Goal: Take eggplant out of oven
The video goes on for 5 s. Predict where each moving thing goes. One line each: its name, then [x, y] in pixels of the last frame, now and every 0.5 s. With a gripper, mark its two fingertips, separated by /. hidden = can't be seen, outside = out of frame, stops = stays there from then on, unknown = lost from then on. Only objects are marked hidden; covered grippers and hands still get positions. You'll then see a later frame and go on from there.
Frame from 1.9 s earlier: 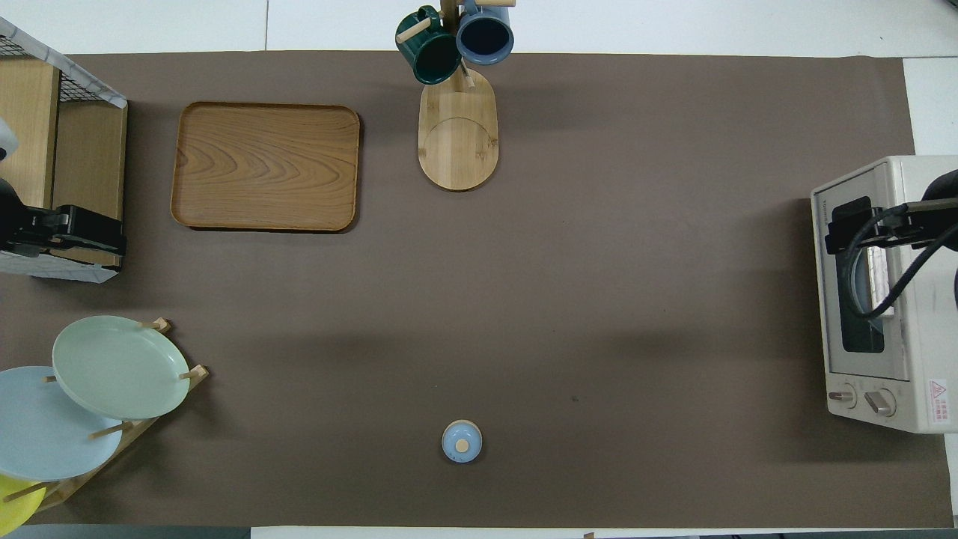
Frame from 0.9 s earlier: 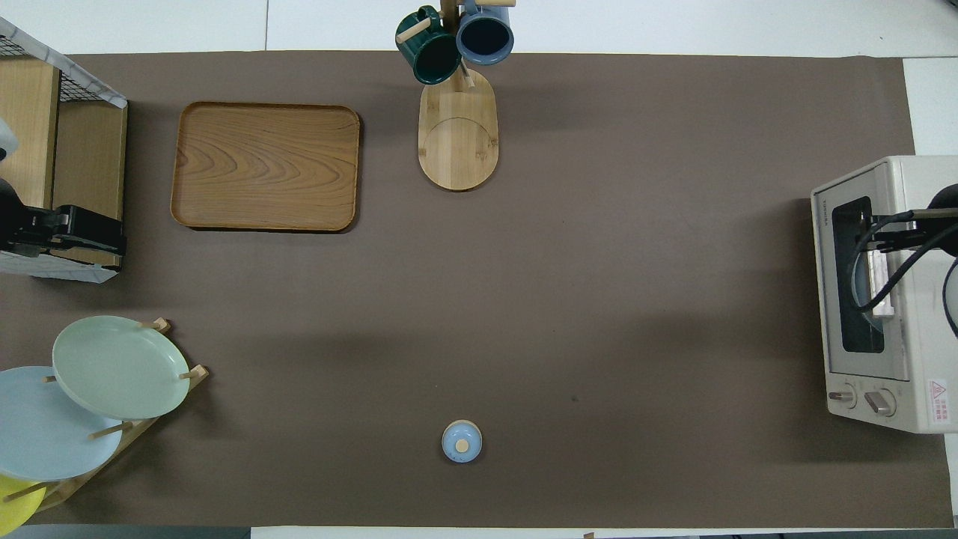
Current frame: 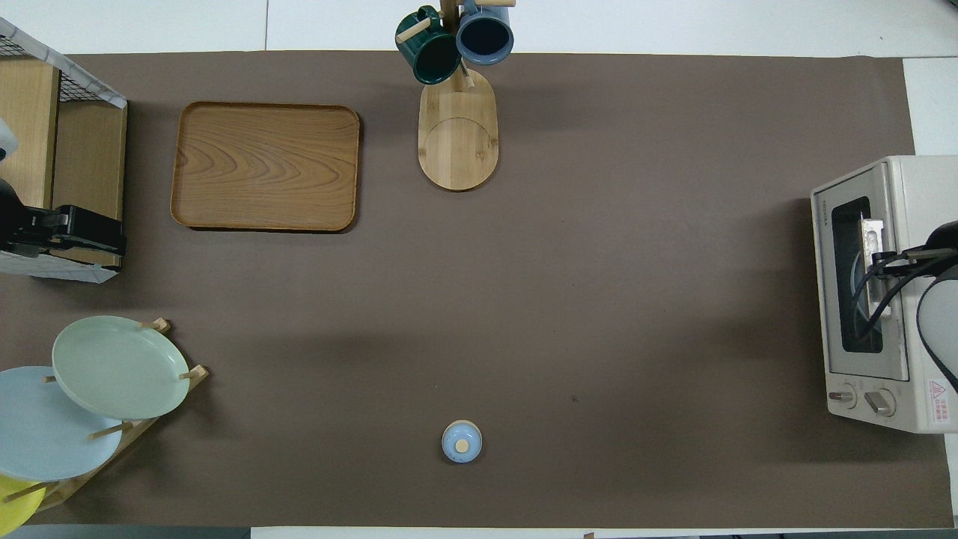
toaster oven door: [861, 273] [816, 274] [785, 278] [777, 281] stops
light blue plate: hidden hidden hidden hidden hidden hidden [838, 279] hidden [641, 280] [554, 291] [477, 302]
purple eggplant: hidden hidden hidden hidden hidden hidden hidden hidden [660, 273] [574, 283] [503, 292]
robot's right gripper: [888, 266]/[887, 266] [799, 264]/[798, 264] [730, 264]/[730, 264] [718, 266]/[717, 266] [732, 259]/[720, 261] [807, 270]/[767, 270] [800, 278]/[776, 281] [734, 281]/[732, 282] [608, 302]/[606, 302] [445, 309]/[444, 309] [423, 312]/[415, 312]

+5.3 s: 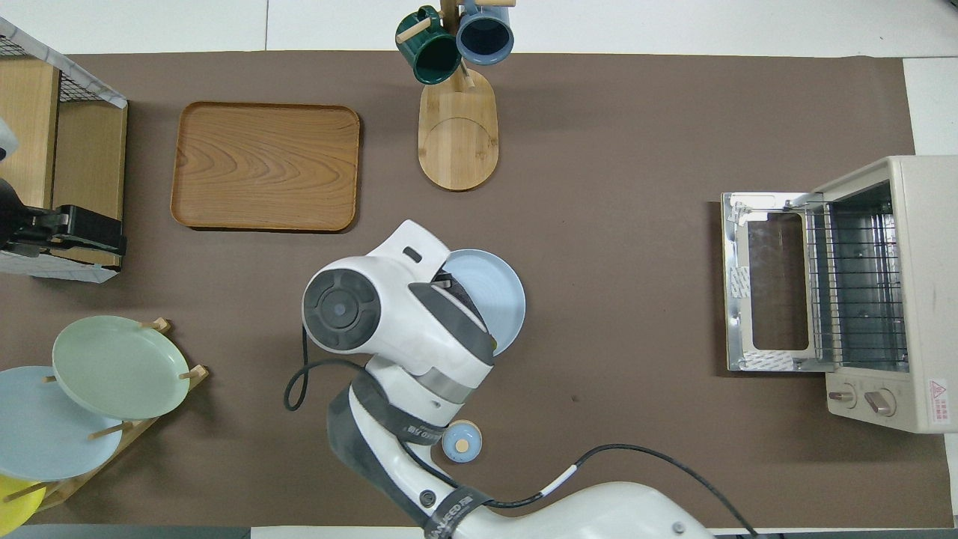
toaster oven door: [775, 281] [775, 281] [775, 281] [775, 281] [784, 279] [816, 275] [856, 272] stops
purple eggplant: hidden [469, 305] [469, 305] [469, 305] [469, 305] [469, 305] [469, 305] [414, 258] [304, 202] [257, 166] [264, 159]
robot's left gripper: [115, 244]/[32, 246] [116, 244]/[33, 246] [196, 251]/[117, 253] [411, 302]/[345, 302] [484, 308]/[431, 309] [494, 312]/[443, 315] [480, 319]/[466, 320] [436, 272]/[422, 274] [287, 198]/[272, 200] [266, 169]/[253, 171] [281, 167]/[248, 171]
robot's right gripper: [456, 274]/[420, 280] [652, 275]/[652, 276] [709, 291]/[708, 291] [721, 291]/[720, 291] [731, 289]/[731, 290] [805, 282]/[805, 282] [883, 292]/[882, 293] [837, 259]/[836, 260] [846, 256]/[812, 264] [879, 251]/[805, 266] [888, 248]/[812, 263]

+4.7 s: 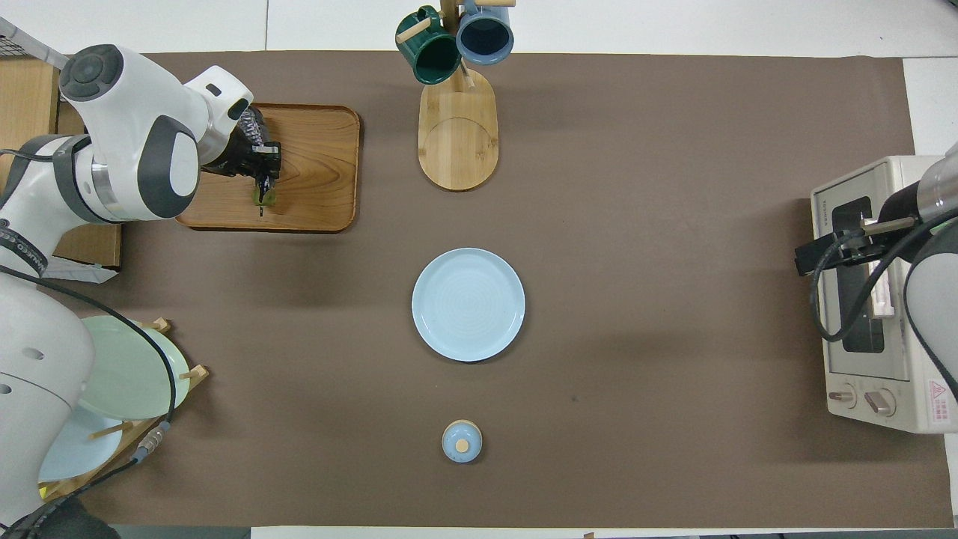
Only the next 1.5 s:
robot's left gripper: [272, 170]/[259, 172] [278, 159]/[229, 165] [210, 169]/[149, 177] [133, 219]/[53, 225]

